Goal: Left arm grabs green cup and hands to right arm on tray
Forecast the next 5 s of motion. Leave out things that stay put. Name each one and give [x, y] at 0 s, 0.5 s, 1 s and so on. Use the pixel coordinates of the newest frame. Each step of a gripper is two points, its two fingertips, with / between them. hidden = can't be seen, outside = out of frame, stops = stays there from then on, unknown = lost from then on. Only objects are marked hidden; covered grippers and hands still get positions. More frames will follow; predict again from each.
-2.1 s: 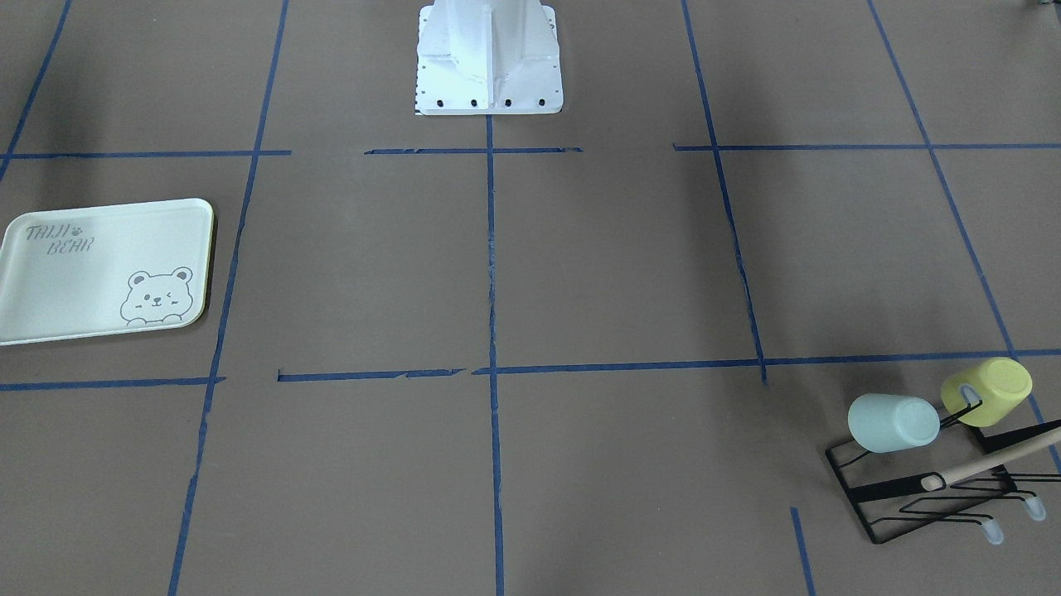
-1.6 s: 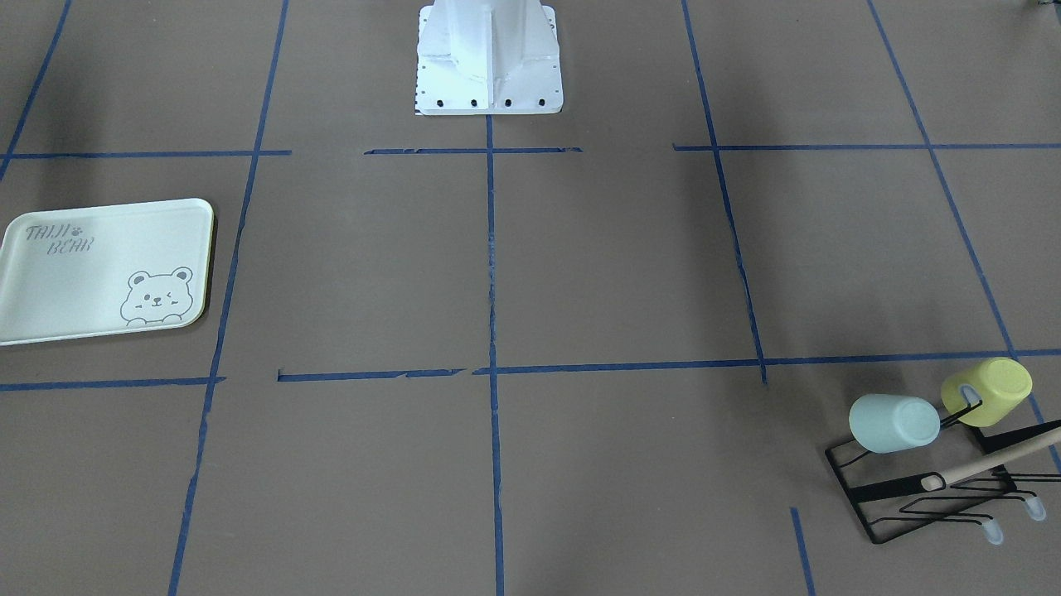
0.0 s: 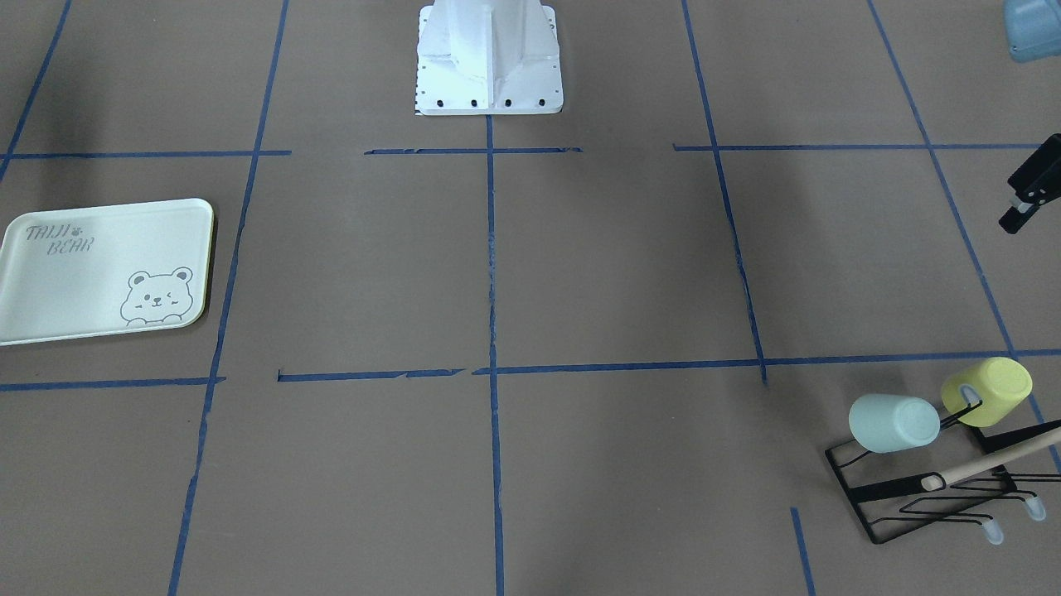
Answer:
robot's left gripper: outside/[1007, 231] [1018, 282]/[948, 282] [972, 331]/[899, 337] [960, 393]/[887, 402] [956, 418]/[885, 427] [955, 426]/[886, 437] [929, 422]/[861, 430] [924, 419]/[857, 427] [925, 421]/[856, 427] [931, 422]/[861, 428] [934, 422]/[865, 429]

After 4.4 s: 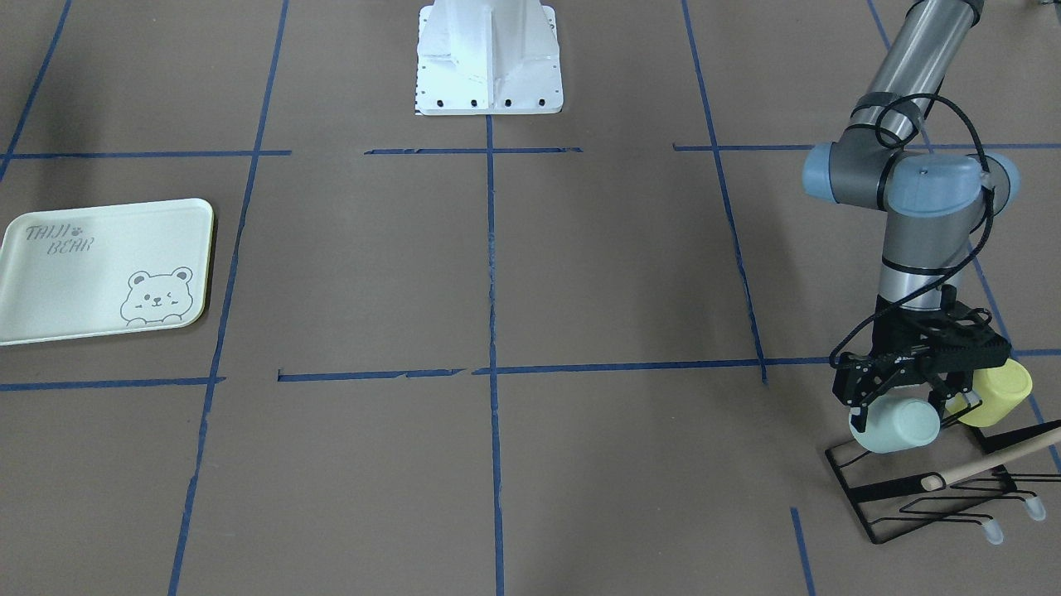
pale green cup: [894, 422] [898, 424] [902, 427] [921, 426] [944, 403] [943, 369] [832, 346] [717, 286] [625, 235] [572, 203] [519, 170]
robot's left gripper: [930, 422]/[860, 428] [934, 422]/[864, 428] [936, 429]/[881, 435] [956, 435]/[904, 439] [993, 410]/[939, 412] [999, 378]/[953, 381] [867, 353]/[840, 357] [732, 301]/[717, 300] [626, 243]/[617, 238] [549, 199]/[539, 189] [529, 187]/[519, 175]
robot's right gripper: outside outside outside outside outside outside outside [91, 210]/[47, 236] [217, 163]/[200, 205] [333, 100]/[333, 152] [418, 86]/[419, 140]

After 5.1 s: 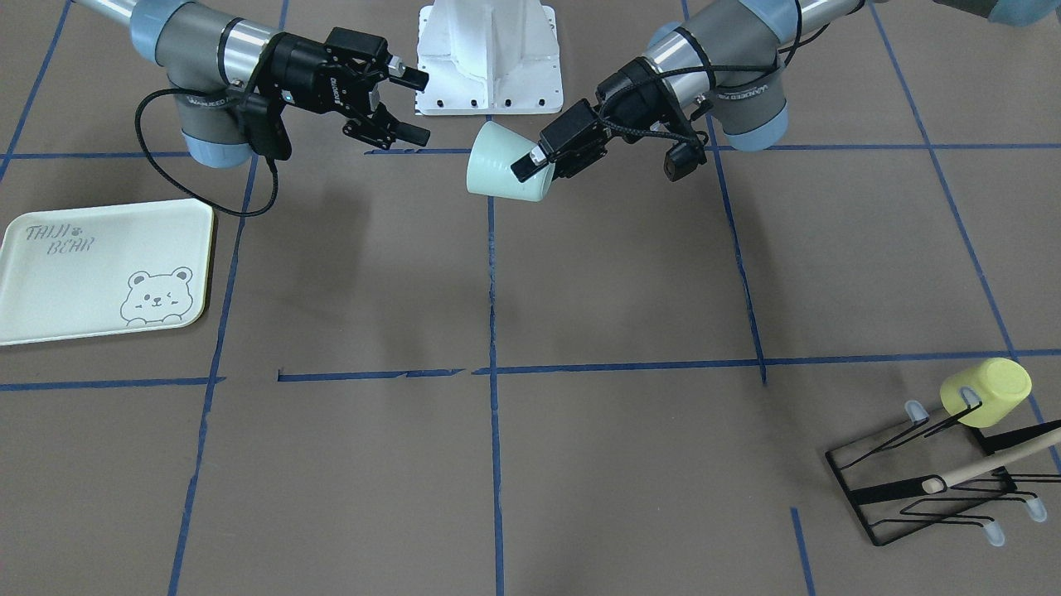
pale green cup: [509, 164] [502, 159] [494, 154] [487, 150] stops
robot's left gripper: [528, 186]/[517, 174] [524, 183]/[513, 171] [520, 179]/[509, 168] [508, 170]/[496, 158] [502, 166]/[489, 153] [502, 166]/[490, 154] [504, 166]/[489, 150] [510, 168]/[493, 148] [503, 159]/[486, 139] stops
robot's right gripper: [428, 86]/[429, 140] [462, 94]/[461, 143] [467, 103]/[466, 150] [476, 106]/[473, 152] [479, 112]/[477, 151] [485, 123]/[483, 143] [484, 141]/[484, 143] [484, 141]/[484, 142] [488, 131]/[488, 132] stops

